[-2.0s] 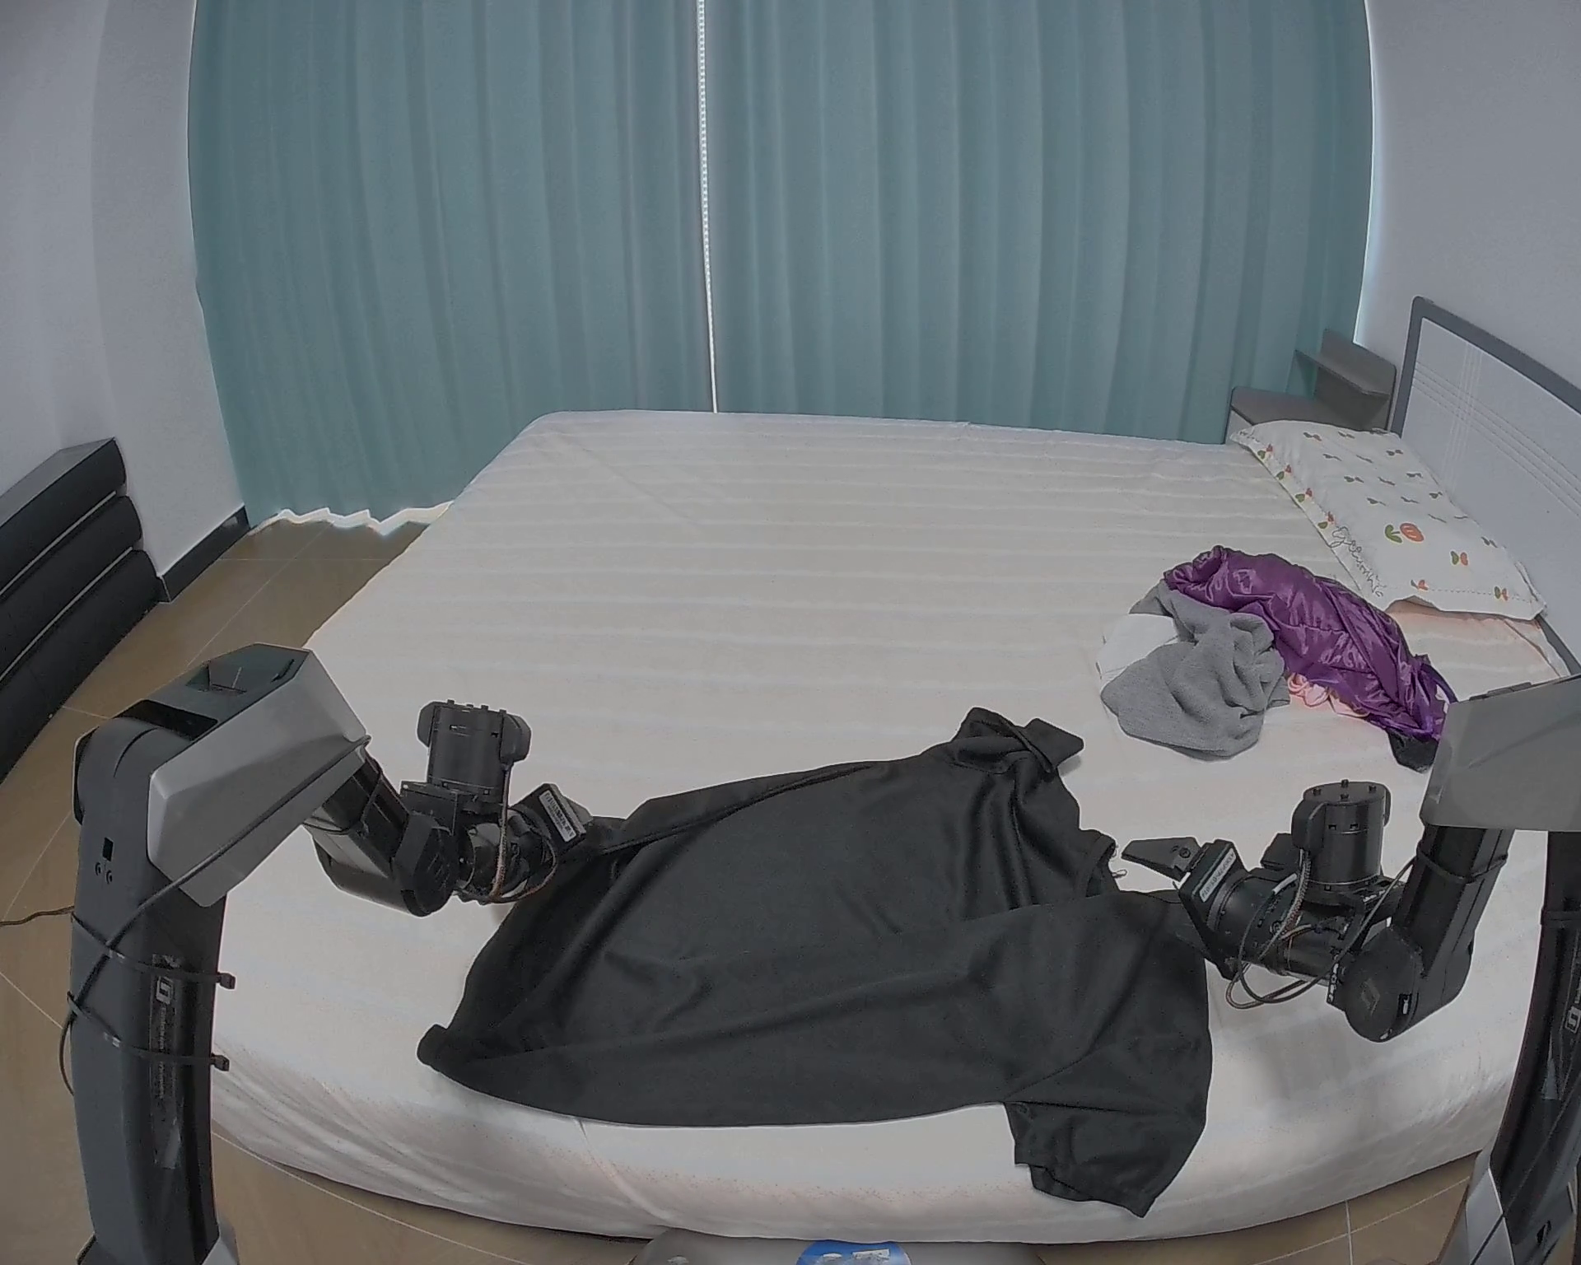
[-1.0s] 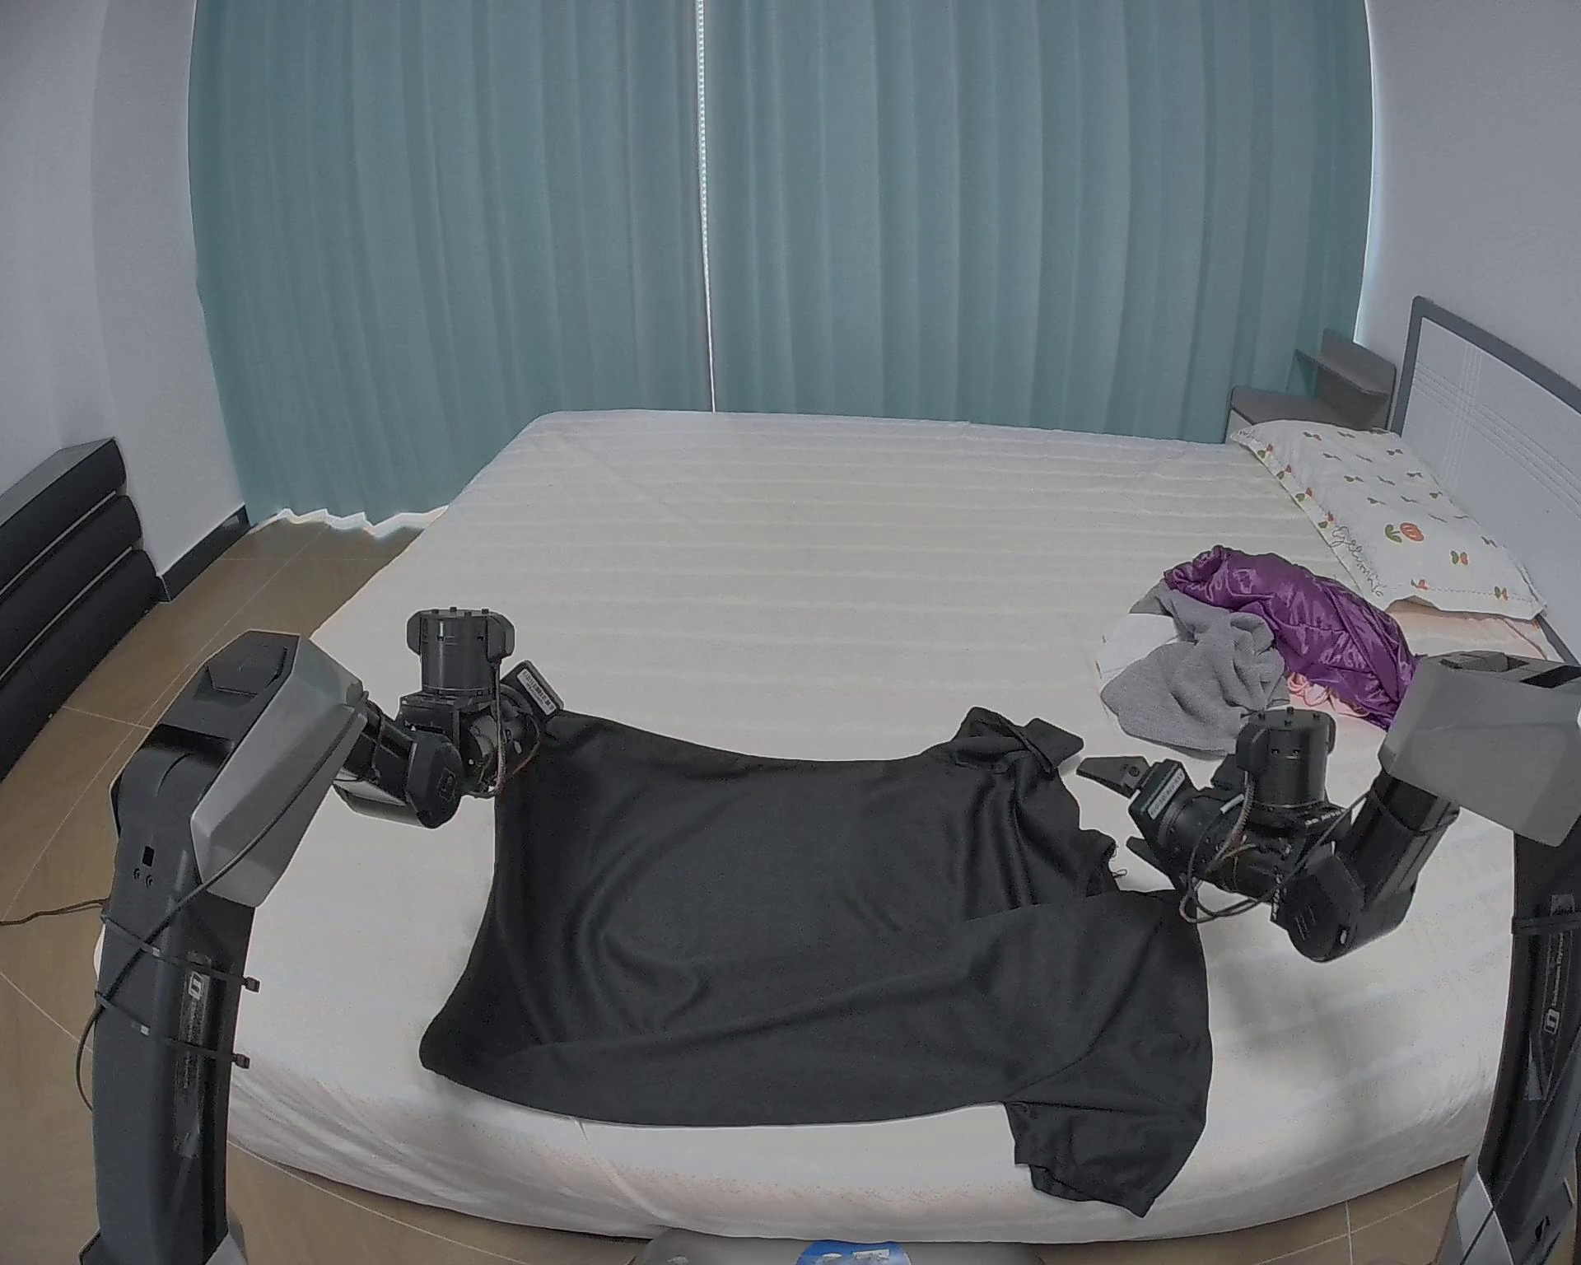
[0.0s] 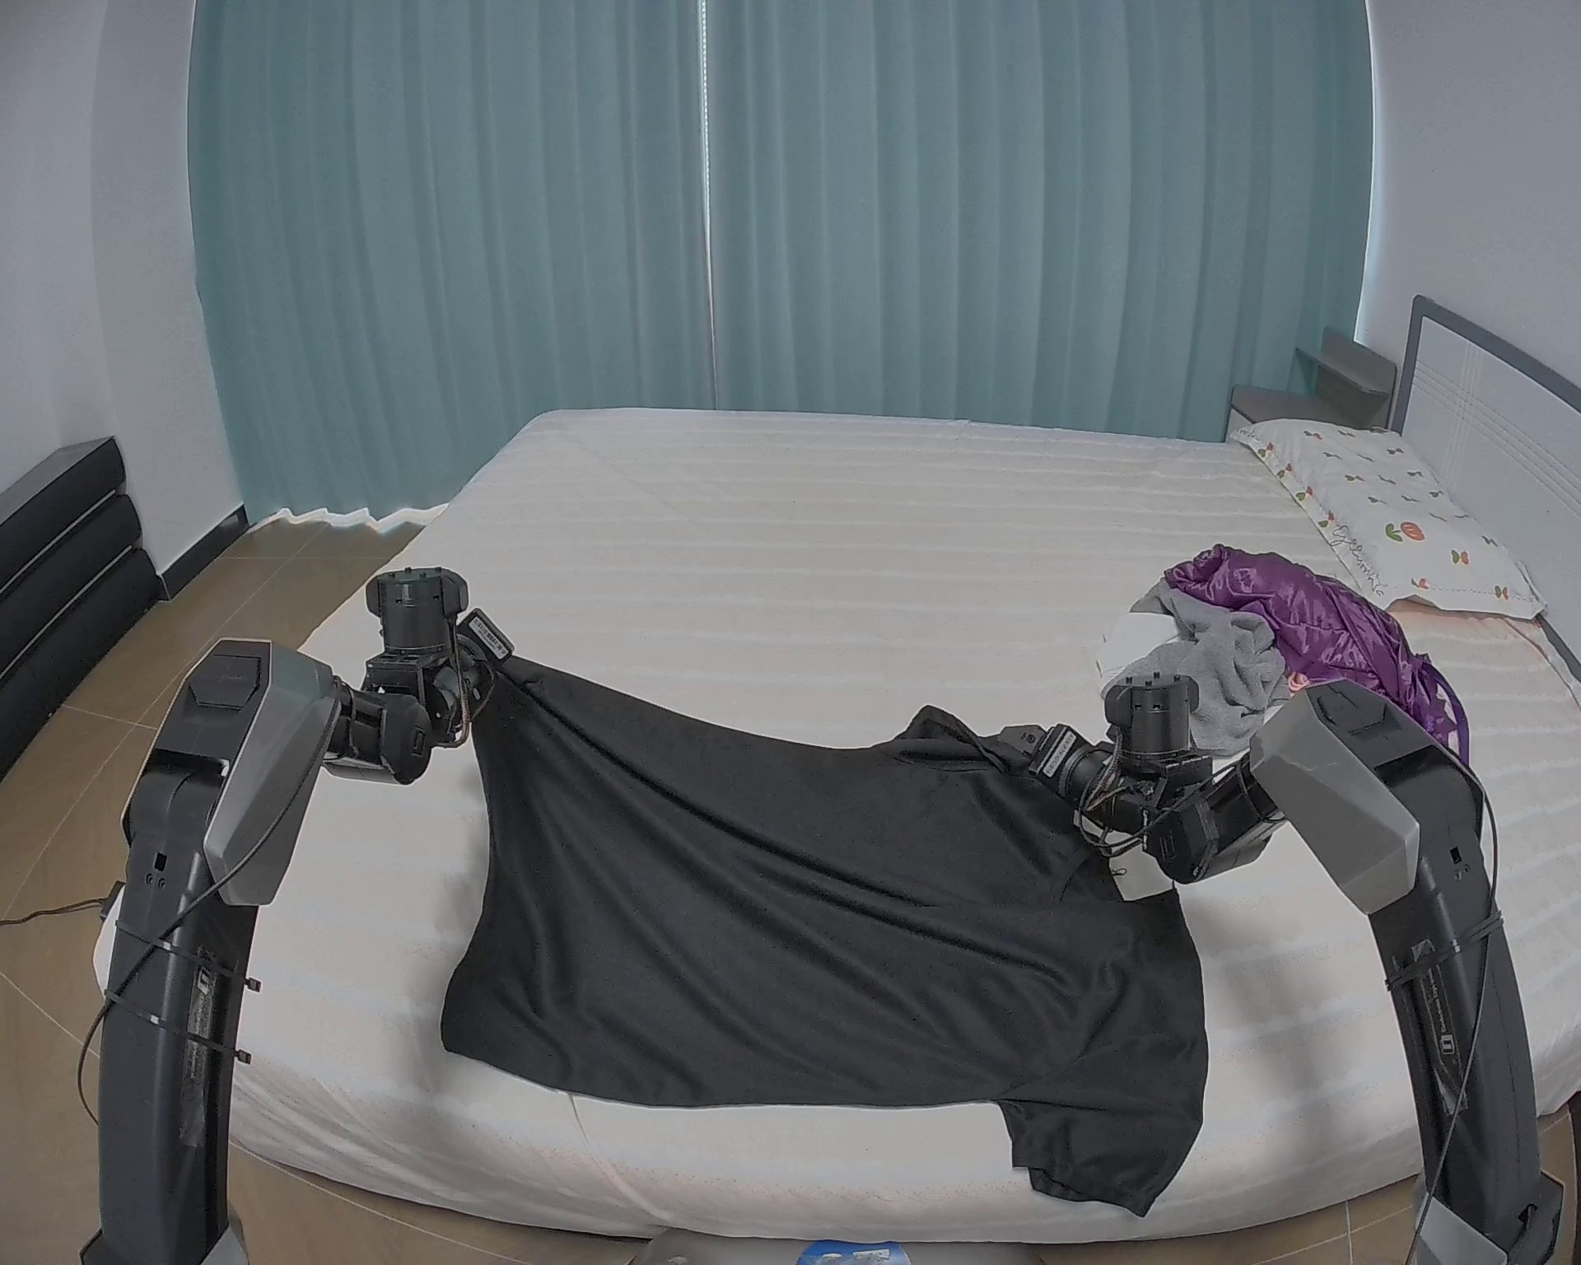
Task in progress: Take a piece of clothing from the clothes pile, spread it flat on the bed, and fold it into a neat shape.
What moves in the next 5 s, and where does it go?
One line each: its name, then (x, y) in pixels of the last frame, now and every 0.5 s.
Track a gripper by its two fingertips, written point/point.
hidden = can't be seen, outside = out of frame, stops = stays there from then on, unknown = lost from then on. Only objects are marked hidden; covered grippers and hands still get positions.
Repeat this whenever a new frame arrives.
black T-shirt: (827, 917) (827, 919) (830, 909) (834, 893) (836, 886) (837, 902) (837, 909) (837, 909) (837, 905) (837, 886) (837, 865)
robot's left gripper: (468, 649)/(472, 645) (475, 658)/(478, 654) (483, 663)/(487, 659) (491, 639)/(495, 636) (509, 647)/(513, 644) (512, 693)/(533, 674) (484, 727)/(547, 669) (450, 783)/(518, 720) (420, 927)/(485, 850) (424, 1005)/(493, 931) (437, 1005)/(519, 946)
robot's right gripper: (1007, 737)/(1070, 788) (1008, 741)/(1071, 789) (1055, 749)/(1058, 752) (1118, 652)/(1121, 655) (1129, 654)/(1132, 657) (1107, 711)/(1118, 720) (1098, 686)/(1154, 739) (1129, 739)/(1180, 805) (1158, 873)/(1207, 944) (1166, 907)/(1205, 983) (1161, 921)/(1201, 995)

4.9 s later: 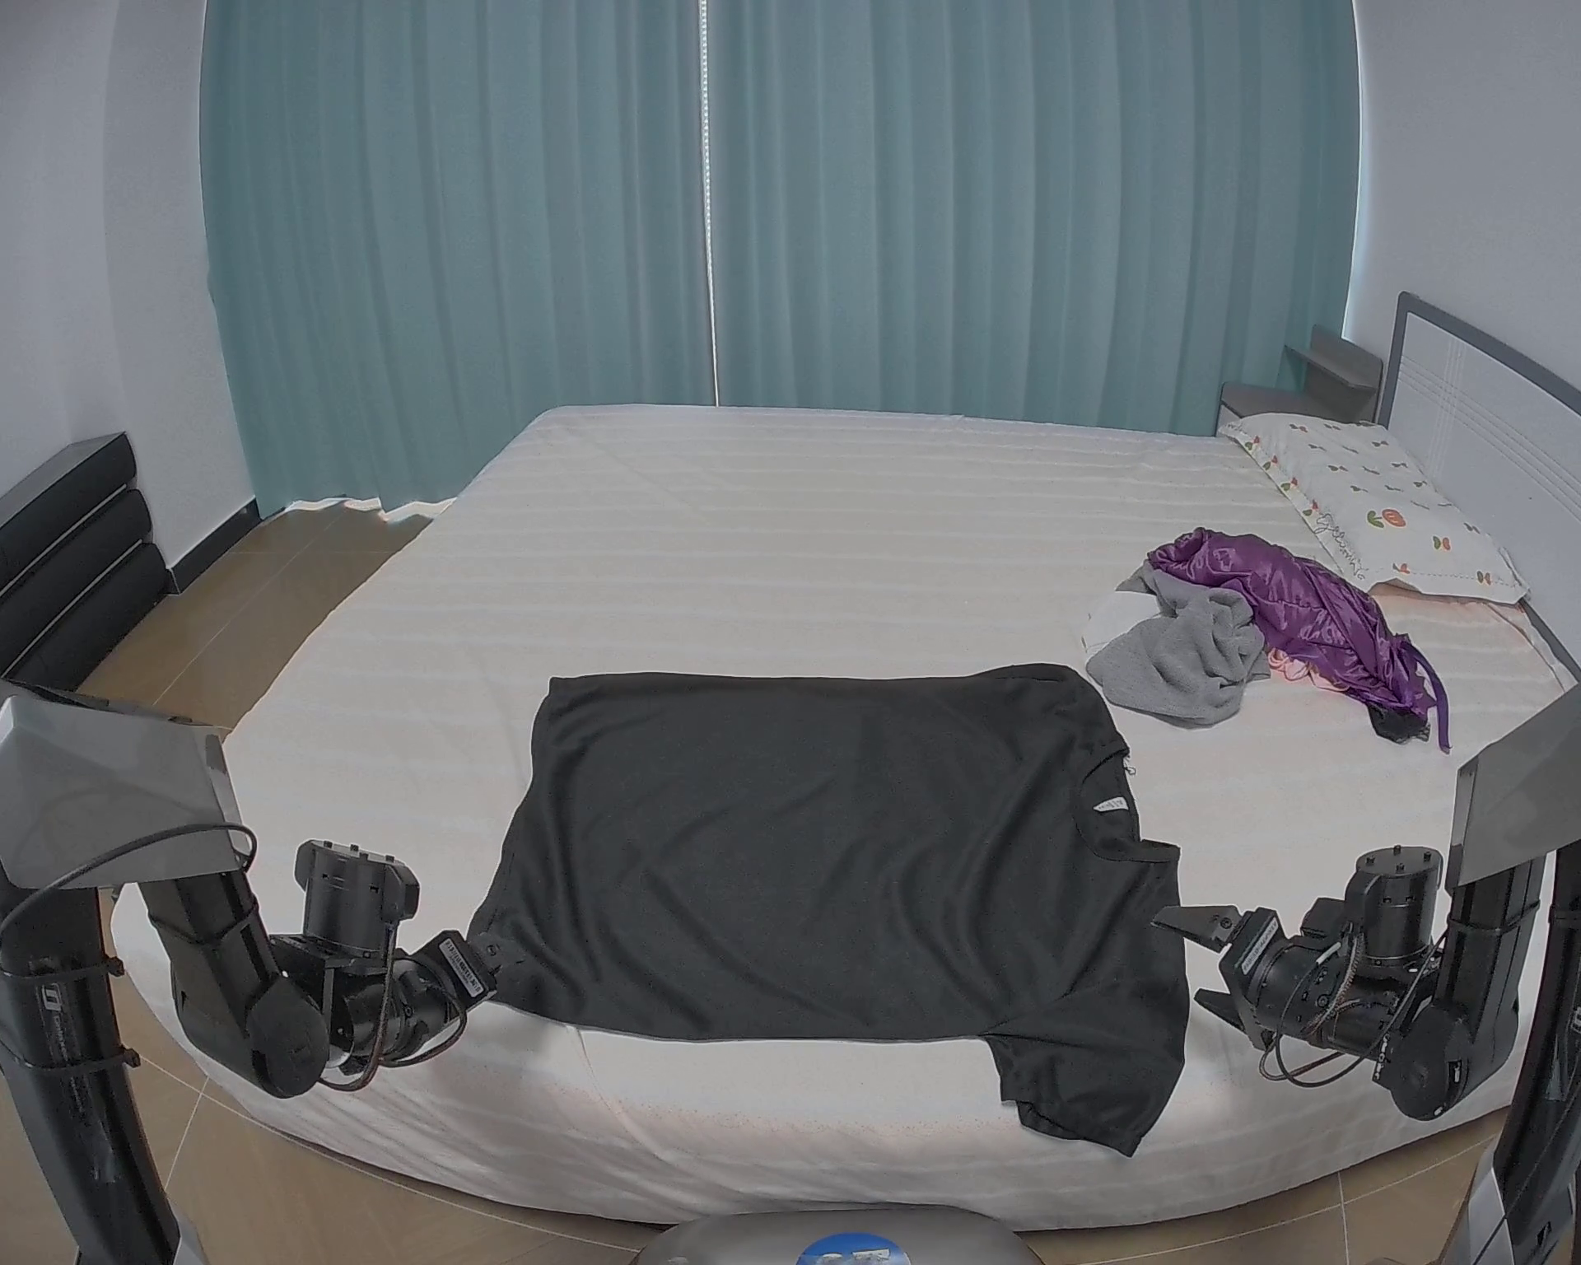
robot's left gripper: (431, 1010)/(513, 950) (469, 986)/(495, 967) (464, 973)/(468, 970) (443, 997)/(521, 950) (435, 988)/(518, 961) (464, 979)/(469, 977) (429, 990)/(435, 989) (423, 992)/(428, 991) (419, 1001)/(424, 1000) stops
robot's right gripper: (1162, 919)/(1201, 994) (1160, 922)/(1200, 996) (1161, 920)/(1201, 995) (1161, 921)/(1200, 995) (1162, 921)/(1201, 996) (1162, 924)/(1201, 999) (1149, 949)/(1196, 1015) (1135, 986)/(1196, 1035) (1144, 956)/(1196, 1000) (1179, 1021)/(1183, 1023) (1150, 1004)/(1204, 1039)

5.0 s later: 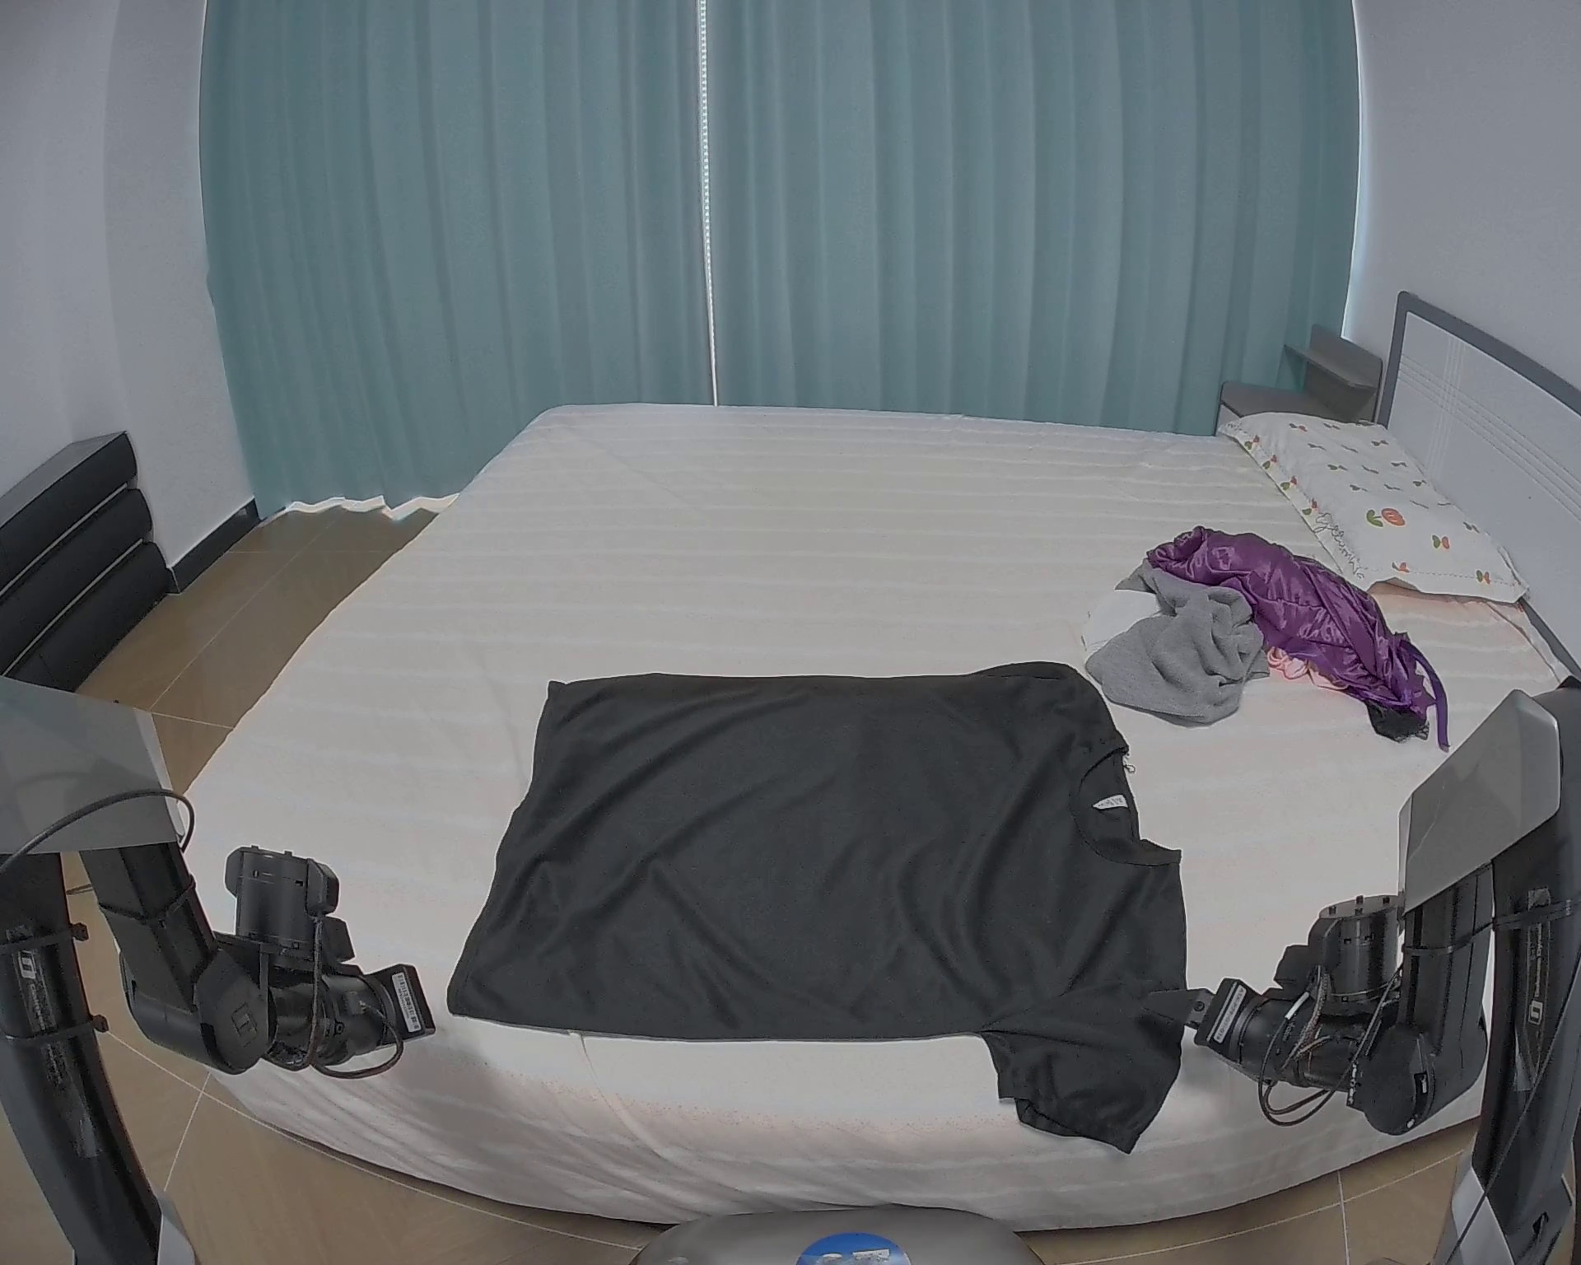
robot's left gripper: (421, 1011)/(426, 1010) (430, 1011)/(435, 1009) (453, 1014)/(458, 1012) (426, 1015)/(514, 975) (452, 1006)/(517, 980) (466, 1005)/(471, 1003) (450, 1015)/(455, 1013) (432, 1020)/(437, 1018) (443, 1021)/(448, 1019) (455, 989)/(459, 987) (450, 960)/(455, 956)
robot's right gripper: (1150, 1004)/(1204, 1039) (1140, 1027)/(1174, 1046) (1176, 1039)/(1179, 1041) (1179, 1042)/(1183, 1044) (1179, 1039)/(1183, 1042) (1190, 1032)/(1193, 1034) (1203, 1033)/(1206, 1035) (1207, 1034)/(1210, 1036) (1205, 1044)/(1209, 1045) (1182, 1007)/(1242, 1046) (1198, 944)/(1244, 1003)

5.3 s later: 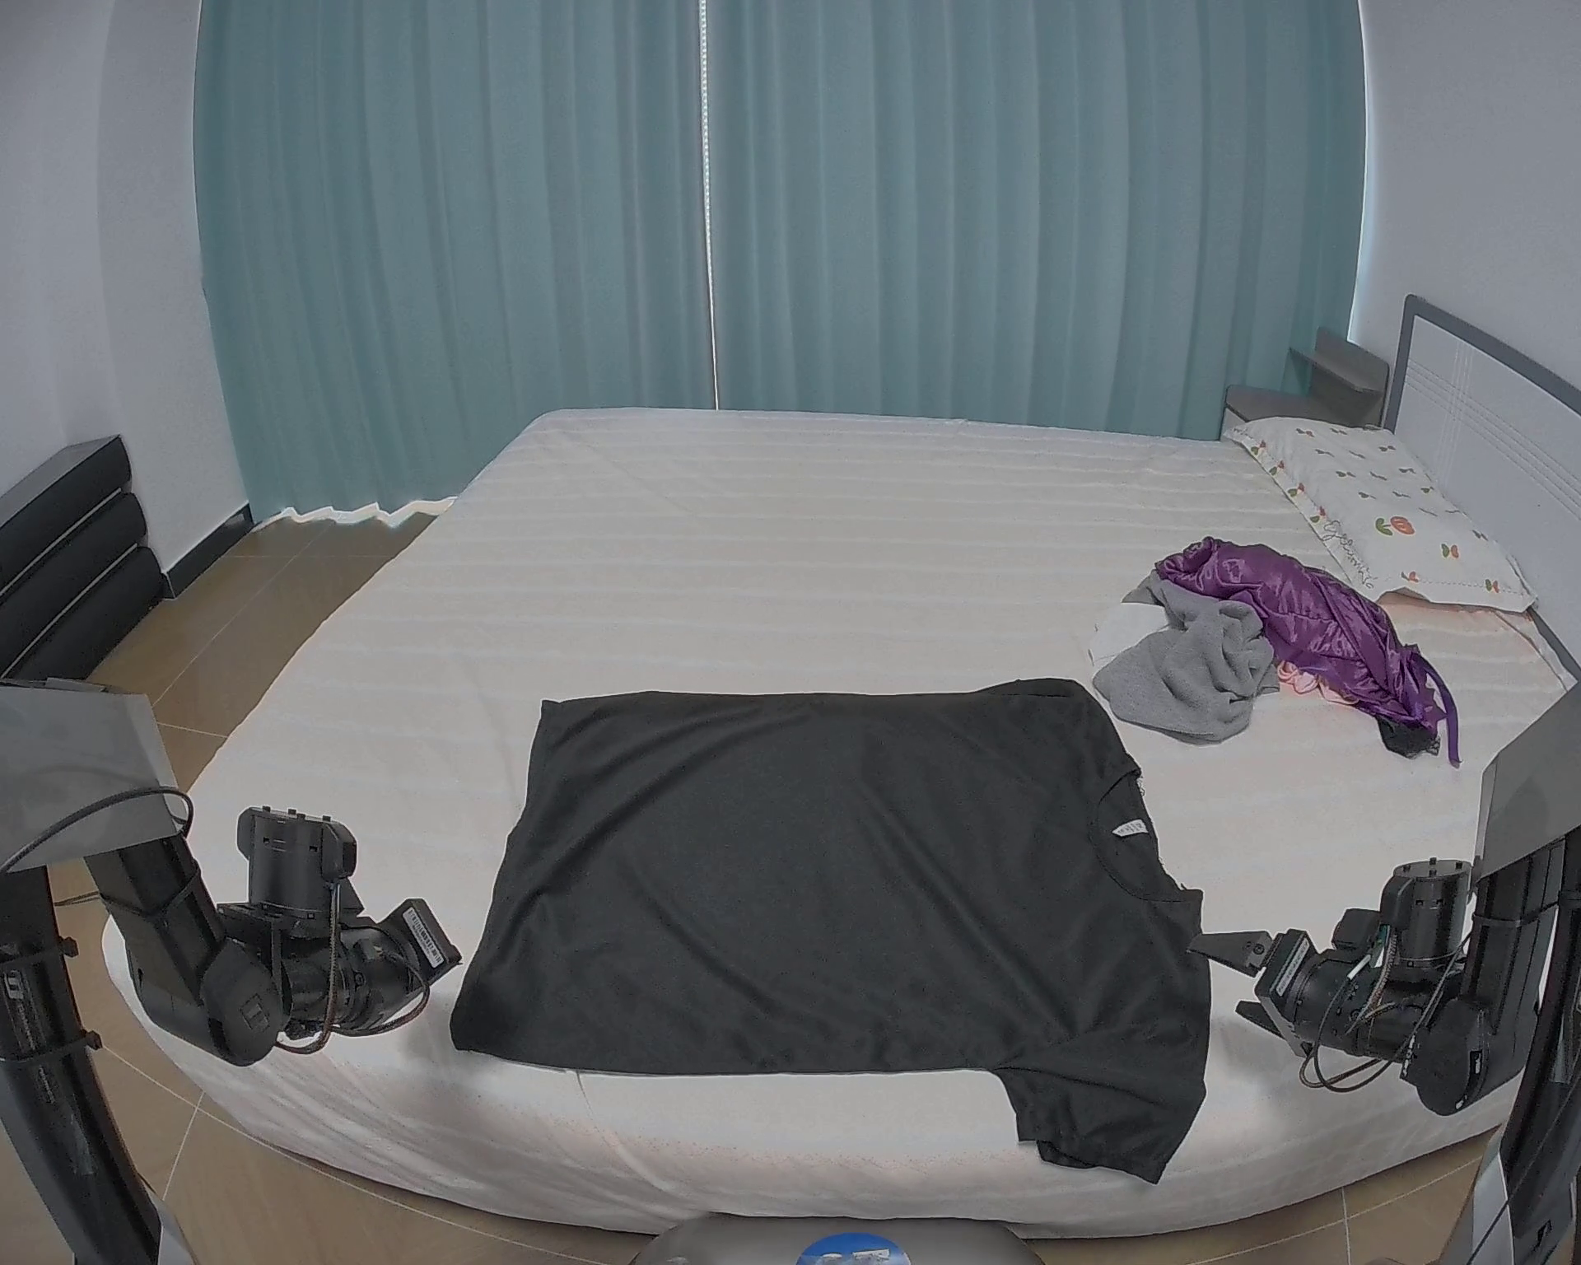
black T-shirt: (840, 894) (852, 897) (882, 909) (882, 929) stops
robot's left gripper: (451, 954)/(455, 951) (450, 951)/(454, 948) (468, 935)/(472, 931) (496, 807)/(500, 804) (520, 729)/(581, 666) (569, 729)/(632, 670) (558, 750)/(620, 694) (559, 769)/(621, 715) (565, 769)/(613, 728) (576, 734)/(579, 731) (564, 716)/(568, 713)

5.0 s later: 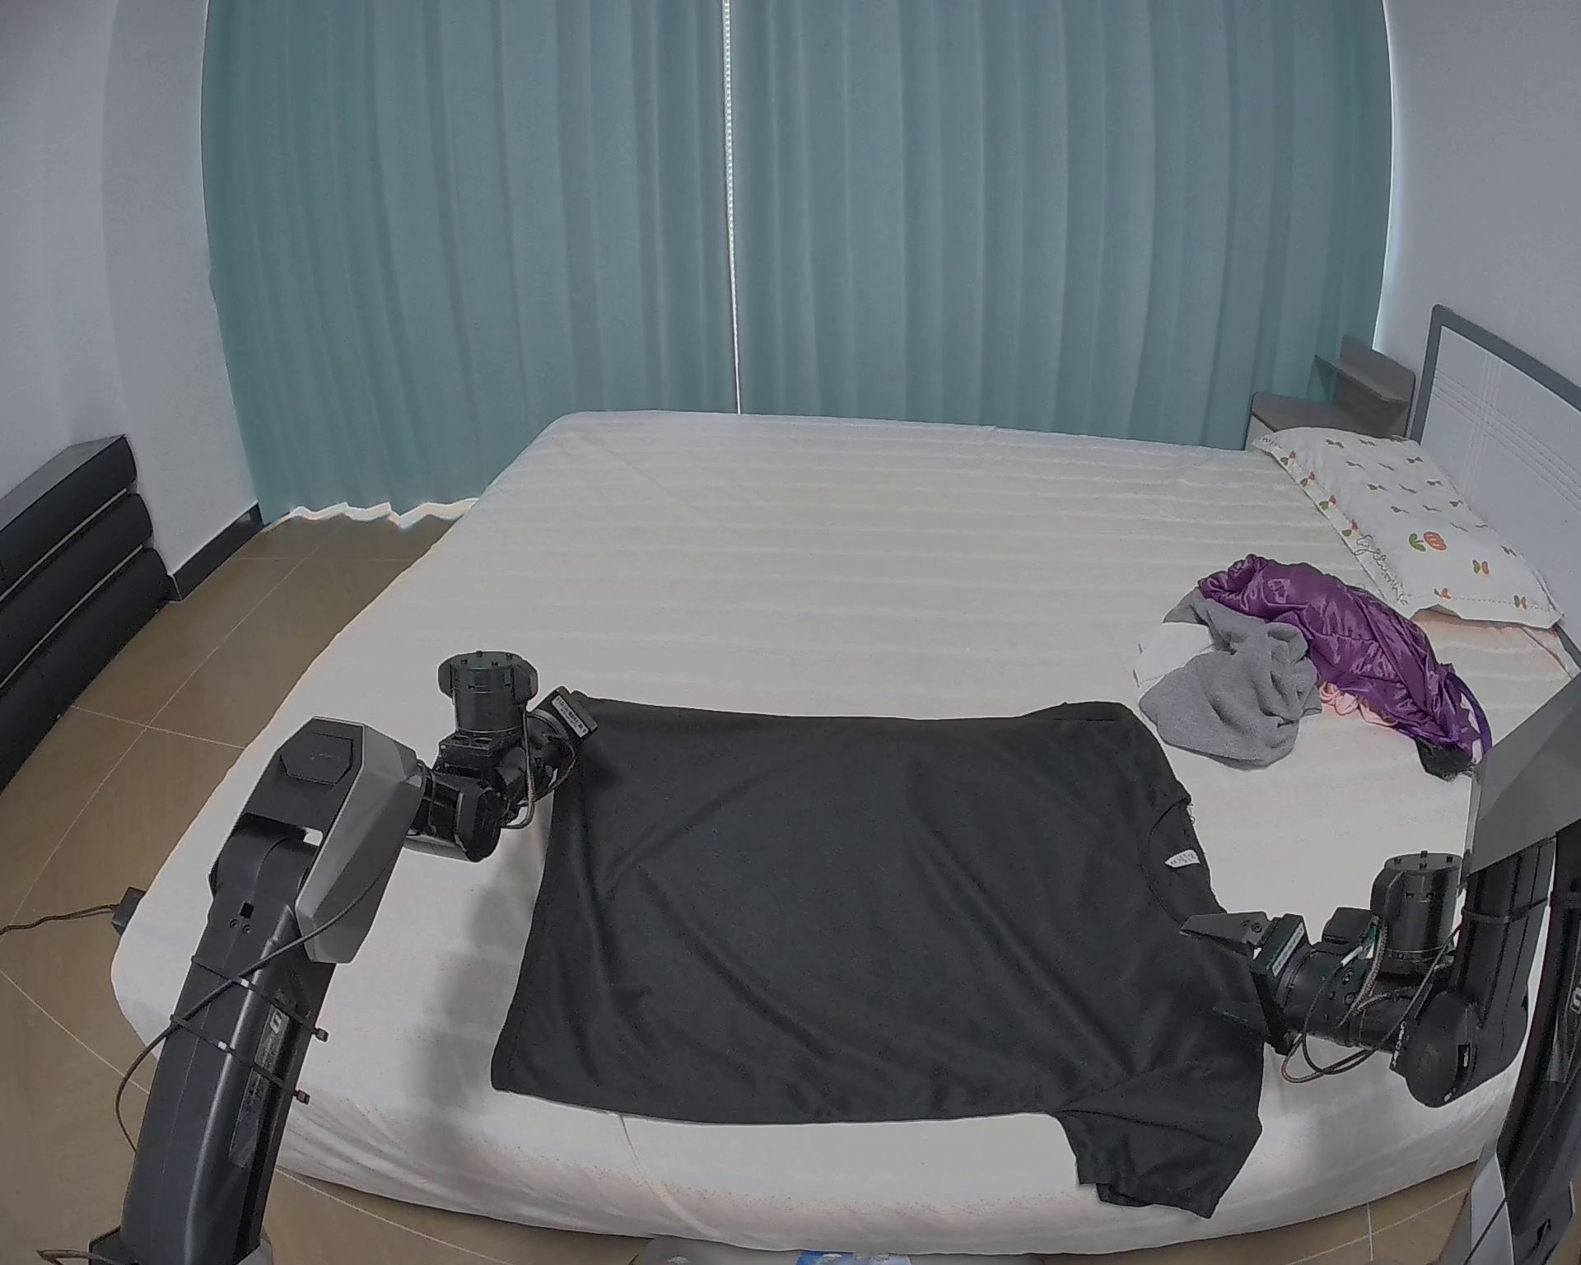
black T-shirt: (882, 924) (882, 924) (882, 924) (882, 926) (882, 926) (882, 917) (882, 903) (872, 890) (835, 895) stops
robot's left gripper: (564, 716)/(568, 713) (555, 717)/(559, 714) (556, 718)/(559, 715) (530, 744)/(589, 690) (512, 771)/(572, 710) (473, 847)/(541, 778) (460, 931)/(522, 849) (483, 937)/(545, 856) (462, 970)/(530, 897) (440, 1022)/(527, 981) (445, 1027)/(537, 993)

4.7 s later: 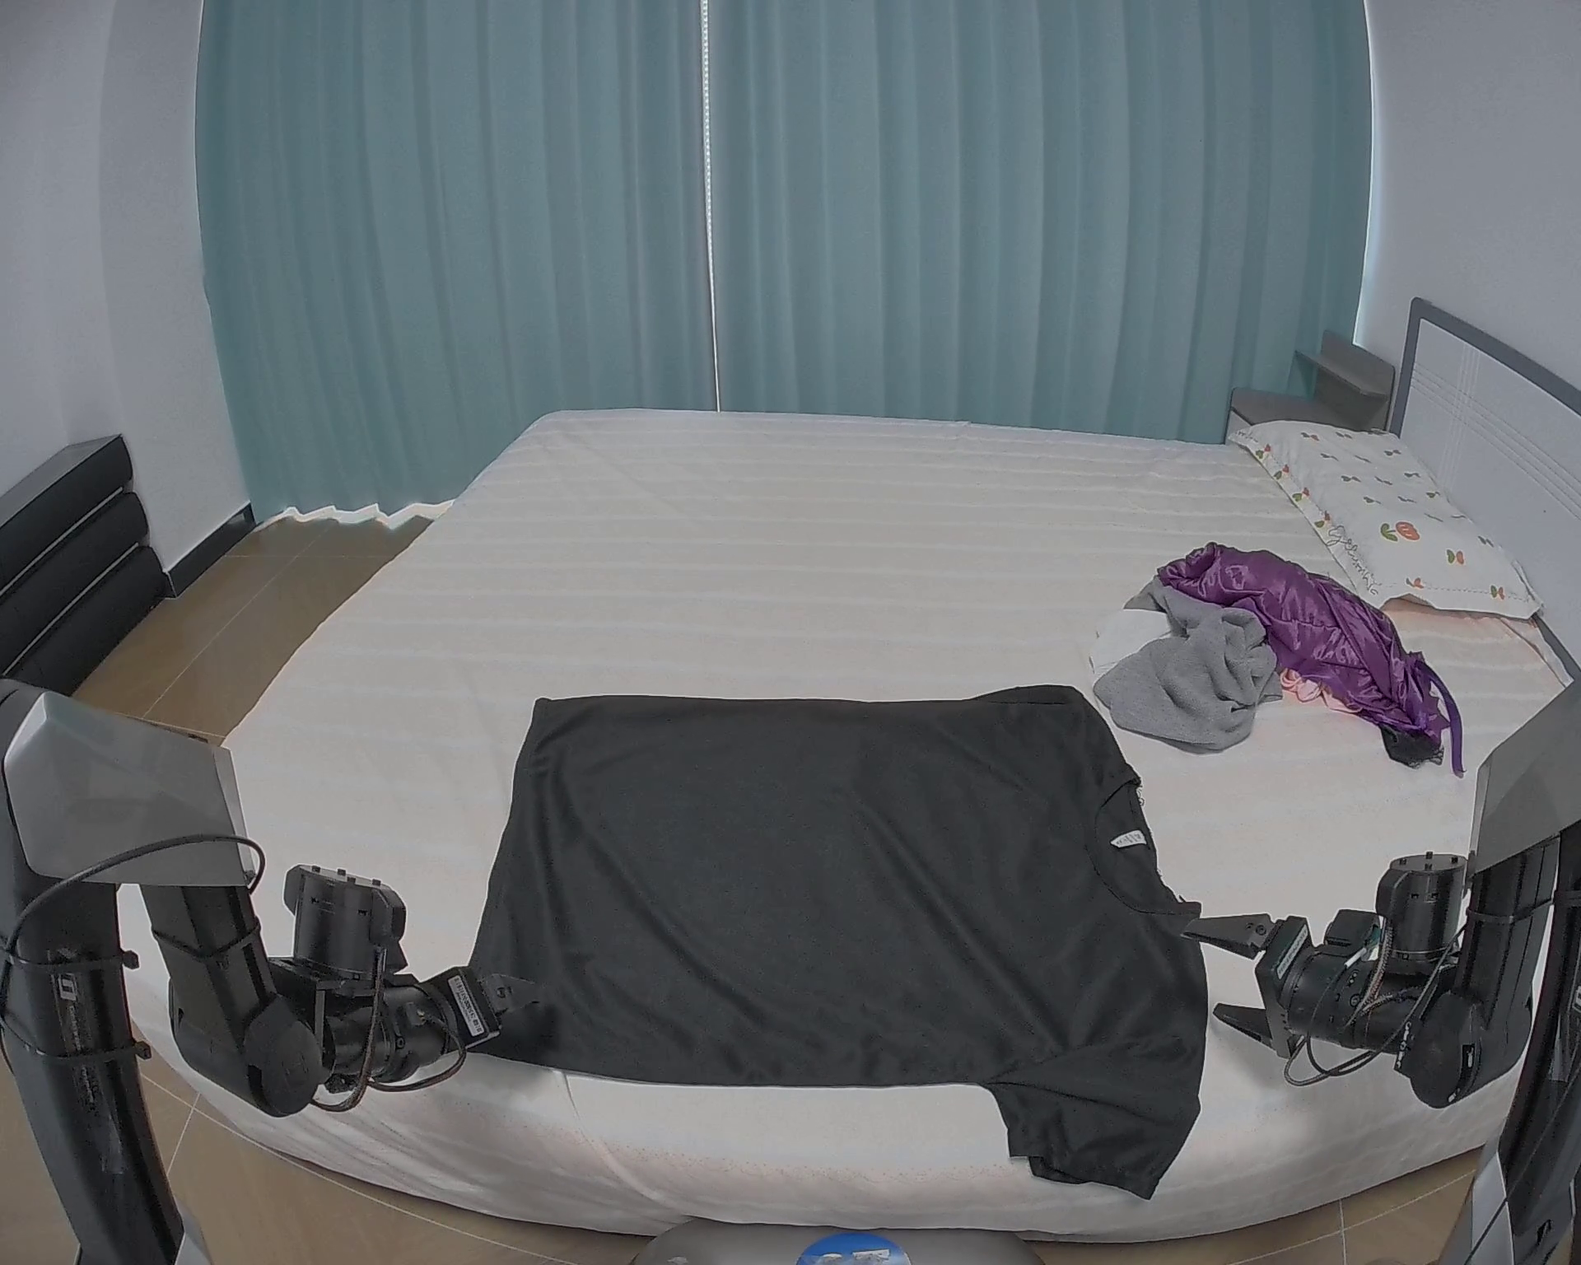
robot's left gripper: (444, 1028)/(533, 989) (443, 1035)/(536, 1003) (454, 1035)/(543, 1007) (481, 1028)/(487, 1026) (487, 1025)/(493, 1023) stops
robot's right gripper: (1190, 932)/(1219, 1009) (1189, 932)/(1219, 1009) (1189, 932)/(1218, 1009) (1187, 933)/(1218, 1009) (1154, 964)/(1204, 1024) (1162, 990)/(1224, 1037) (1181, 993)/(1188, 998) (1190, 940)/(1193, 943) (1167, 917)/(1204, 949) (1149, 1008)/(1213, 1043) (1122, 1047)/(1190, 1075)

